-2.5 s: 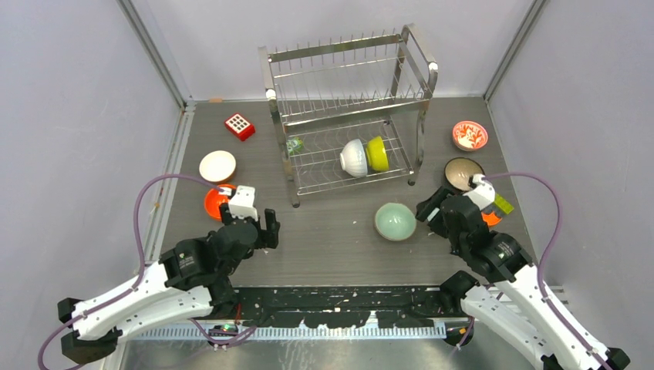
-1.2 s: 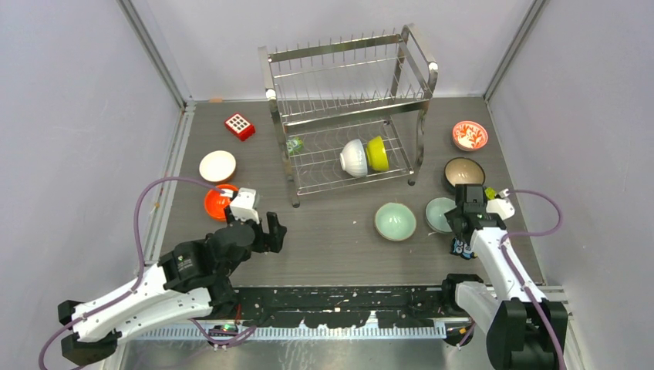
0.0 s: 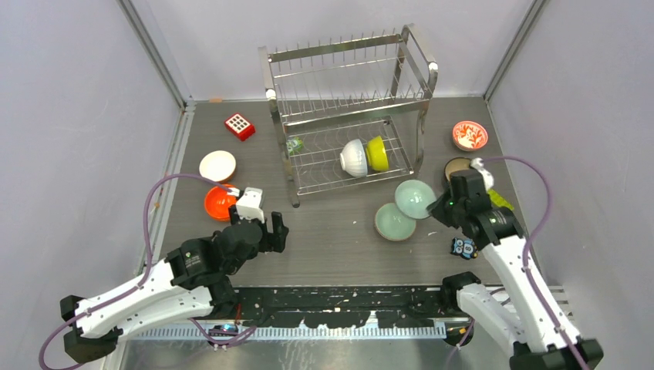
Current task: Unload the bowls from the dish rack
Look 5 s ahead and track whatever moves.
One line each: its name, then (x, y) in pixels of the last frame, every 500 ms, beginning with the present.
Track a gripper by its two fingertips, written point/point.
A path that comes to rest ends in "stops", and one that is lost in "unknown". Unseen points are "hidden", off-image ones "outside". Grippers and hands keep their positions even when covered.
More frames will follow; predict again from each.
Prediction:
pale green bowl: (415, 199) (396, 209) (396, 213) (395, 216) stops
robot's right gripper: (431, 209)/(432, 210) (413, 216)/(414, 217) (413, 220)/(414, 221) (411, 223)/(412, 223) (407, 219)/(415, 223) (411, 222)/(423, 228) (413, 223)/(418, 225) (413, 224)/(416, 225) (410, 218)/(424, 225) (403, 216)/(421, 225) (406, 221)/(419, 228)

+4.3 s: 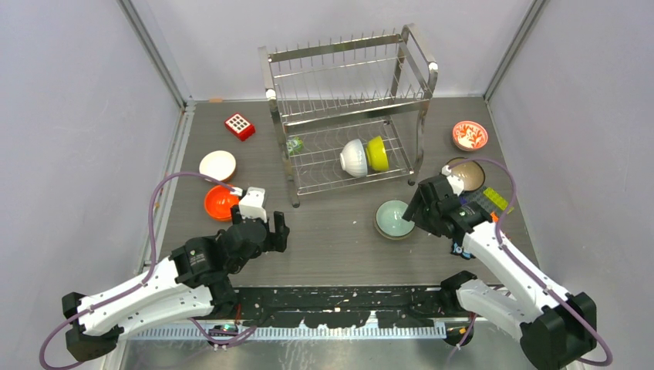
pale green bowl: (394, 219) (394, 219) (394, 219) (401, 215) (420, 215) (433, 211) (440, 209) (438, 210) (438, 210) hidden hidden
pale green bowl: (394, 222) (394, 222) (394, 222) (400, 219) (418, 219) (431, 215) (439, 213) (437, 213) (437, 213) hidden hidden
robot's left gripper: (262, 224)/(288, 228) (262, 224)/(288, 228) (262, 224)/(288, 228) (262, 224)/(288, 228) (262, 223)/(288, 228) (261, 223)/(288, 228) (262, 223)/(288, 228) (262, 224)/(288, 228) (262, 224)/(288, 229) (256, 222)/(283, 227) (245, 218)/(273, 222)
robot's right gripper: (406, 216)/(424, 225) (404, 217)/(419, 226) (408, 223)/(416, 227) (412, 224)/(416, 227) (433, 226)/(437, 229) (448, 225)/(452, 229) (450, 221)/(452, 225) (444, 216)/(453, 229) (448, 194)/(463, 211) (384, 185)/(405, 187) (366, 171)/(389, 174)

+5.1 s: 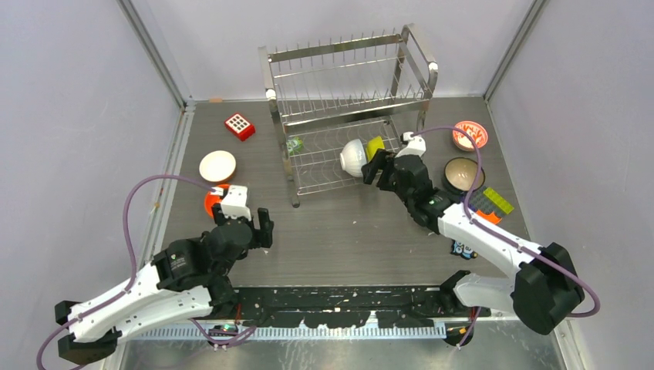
robot's right gripper: (364, 167)/(387, 171) (368, 156)/(385, 161) (359, 159)/(373, 162) (356, 159)/(367, 161) (355, 159)/(363, 160) (355, 159)/(360, 160) (354, 157)/(357, 157) (354, 155)/(355, 155) (351, 156)/(352, 156) (350, 150)/(350, 150) (346, 144)/(346, 145)

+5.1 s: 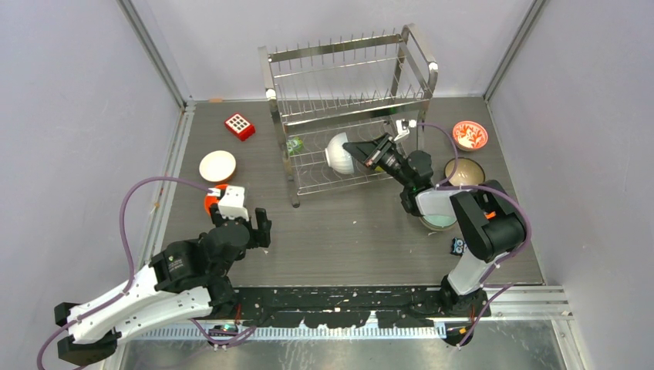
white bowl: (340, 153) (342, 159) (349, 185) (356, 216) (358, 220) (345, 226) (342, 230) (343, 236) stops
robot's left gripper: (242, 217)/(270, 220) (242, 217)/(270, 220) (240, 217)/(268, 220) (238, 217)/(266, 219) (238, 217)/(266, 220) (238, 218)/(266, 220) (241, 219)/(269, 221) (243, 220)/(271, 223) (244, 222)/(272, 225) (260, 226)/(286, 230) (289, 234)/(313, 235)
robot's right gripper: (345, 144)/(345, 144) (346, 150)/(346, 150) (348, 181)/(348, 181) (350, 226)/(351, 226) (337, 235)/(338, 234) (328, 241)/(328, 240) (325, 245)/(326, 245) (326, 250)/(327, 249) (323, 244)/(338, 231) (376, 187)/(402, 190) (373, 210)/(395, 214)

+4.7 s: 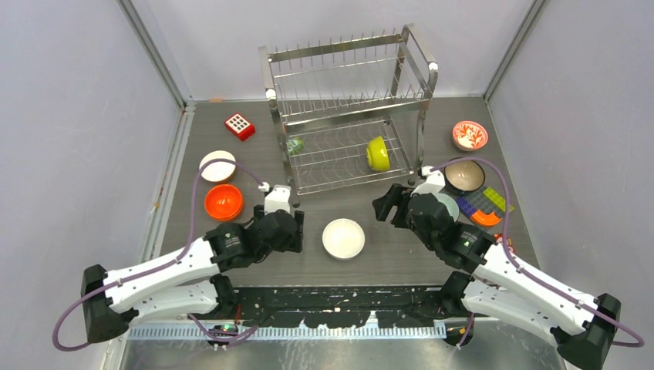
white bowl: (343, 238) (343, 238) (345, 238) (342, 238) (315, 231) (273, 226) (263, 226) stops
robot's left gripper: (276, 230)/(301, 234) (297, 236)/(320, 236) (316, 237)/(334, 237) (325, 239)/(328, 239) (300, 232)/(300, 232) (242, 227)/(243, 227) (243, 236)/(244, 235) (244, 235)/(245, 235) (233, 240)/(255, 225) (230, 207)/(257, 201) (234, 205)/(261, 204)
robot's right gripper: (375, 202)/(398, 205) (372, 211)/(393, 214) (372, 214)/(393, 217) (375, 215)/(395, 218) (376, 214)/(396, 218) (372, 216)/(392, 218) (373, 215)/(393, 217) (375, 216)/(395, 218) (375, 215)/(396, 217) (372, 193)/(395, 190) (384, 172)/(408, 173)

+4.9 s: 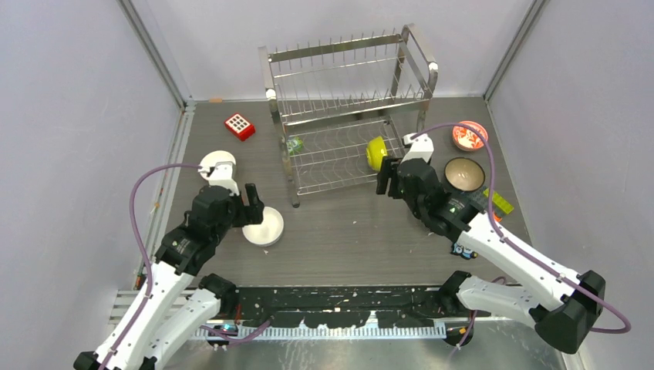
robot's right gripper: (380, 175)/(403, 175) (381, 159)/(400, 162) (374, 155)/(392, 156) (376, 153)/(392, 154) (377, 152)/(391, 154) (376, 154)/(389, 156) (375, 157)/(386, 158) (375, 156)/(383, 157) (375, 155)/(380, 156) stops

